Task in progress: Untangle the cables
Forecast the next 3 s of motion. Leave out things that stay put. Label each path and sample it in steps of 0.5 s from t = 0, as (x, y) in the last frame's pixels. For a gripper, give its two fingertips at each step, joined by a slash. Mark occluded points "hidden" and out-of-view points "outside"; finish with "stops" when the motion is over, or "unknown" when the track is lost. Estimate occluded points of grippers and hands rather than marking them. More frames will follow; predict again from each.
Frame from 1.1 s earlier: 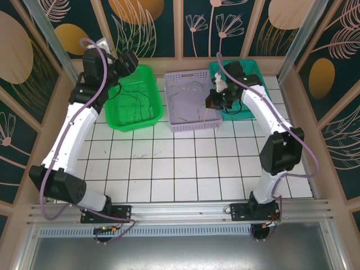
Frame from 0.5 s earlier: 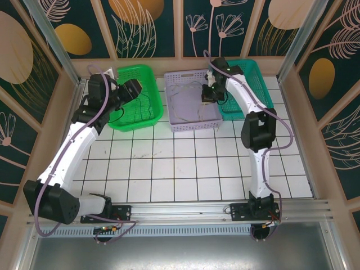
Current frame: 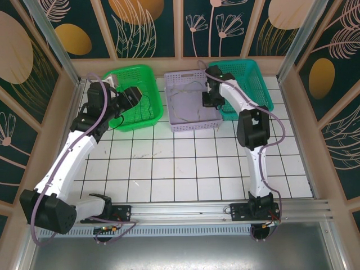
robot's left gripper: (128, 97)/(138, 91) (130, 103)/(140, 97) (122, 112)/(136, 102) (98, 135)/(117, 124) (94, 142)/(115, 137) (92, 130)/(111, 125) (92, 126)/(112, 121)
robot's right gripper: (209, 106)/(209, 106) (201, 108)/(209, 107) (200, 87)/(220, 88) (245, 105)/(265, 114) (254, 130)/(273, 137) (246, 123)/(264, 127) (245, 122)/(263, 125)

